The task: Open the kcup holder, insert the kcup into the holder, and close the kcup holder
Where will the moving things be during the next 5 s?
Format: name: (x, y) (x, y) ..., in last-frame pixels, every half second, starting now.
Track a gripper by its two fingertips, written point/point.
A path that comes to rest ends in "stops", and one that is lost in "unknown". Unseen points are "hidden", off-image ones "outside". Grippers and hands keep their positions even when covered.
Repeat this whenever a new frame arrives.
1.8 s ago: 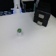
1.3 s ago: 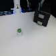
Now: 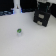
black k-cup holder drawer with silver handle: (42, 15) (42, 15) (42, 15) (42, 15) (42, 15) (42, 15) (42, 17) (42, 18) (41, 19) (41, 20) (41, 20)
robot gripper with teal finger pads: (38, 9)/(46, 12) (38, 12)/(46, 15) (38, 15)/(45, 17) (39, 16)/(45, 18) (39, 16)/(44, 18) (39, 17)/(44, 19) (38, 19)/(44, 21) (37, 21)/(43, 23) (36, 24)/(43, 26) (35, 26)/(42, 28) (34, 26)/(42, 29)

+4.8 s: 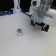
robot gripper with teal finger pads: (35, 27)/(42, 29) (34, 25)/(42, 28) (32, 22)/(40, 28) (30, 21)/(35, 30) (28, 22)/(30, 31) (24, 23)/(26, 33) (21, 26)/(22, 35) (19, 28)/(20, 37) (19, 28)/(20, 37) (19, 27)/(20, 36) (19, 27)/(20, 35)

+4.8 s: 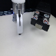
white k-cup with green lid: (19, 32) hidden hidden hidden hidden (25, 21) (31, 14) (36, 11) (38, 12) (39, 13) (41, 14)
robot gripper with teal finger pads: (19, 26)/(20, 34) (19, 28)/(20, 36) (19, 30)/(20, 36) (20, 32)/(20, 35) (22, 25)/(23, 30) (25, 19)/(27, 24) (30, 12)/(33, 15) (34, 11)/(39, 12) (36, 12)/(40, 13) (37, 13)/(42, 14) (39, 13)/(43, 15)

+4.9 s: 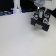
white k-cup with green lid: (41, 14) (42, 13) (42, 13) (41, 14) (41, 15) (41, 15) (41, 16) (41, 18) (41, 18) stops
robot gripper with teal finger pads: (39, 13)/(43, 15) (39, 13)/(44, 14) (39, 12)/(44, 13) (39, 13)/(44, 14) (39, 14)/(43, 15) (39, 15)/(43, 16) (38, 16)/(43, 17) (38, 15)/(45, 17) (37, 14)/(45, 17) (35, 14)/(44, 16) (33, 15)/(43, 18)

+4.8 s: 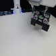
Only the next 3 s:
black k-cup holder drawer with silver handle: (41, 20) (41, 20) (41, 20) (41, 20) (41, 20) (42, 18) (42, 16)
robot gripper with teal finger pads: (33, 13)/(43, 16) (33, 18)/(43, 21) (33, 23)/(43, 26) (33, 27)/(43, 29) (34, 28)/(43, 29) (37, 27)/(44, 27) (39, 24)/(46, 24)

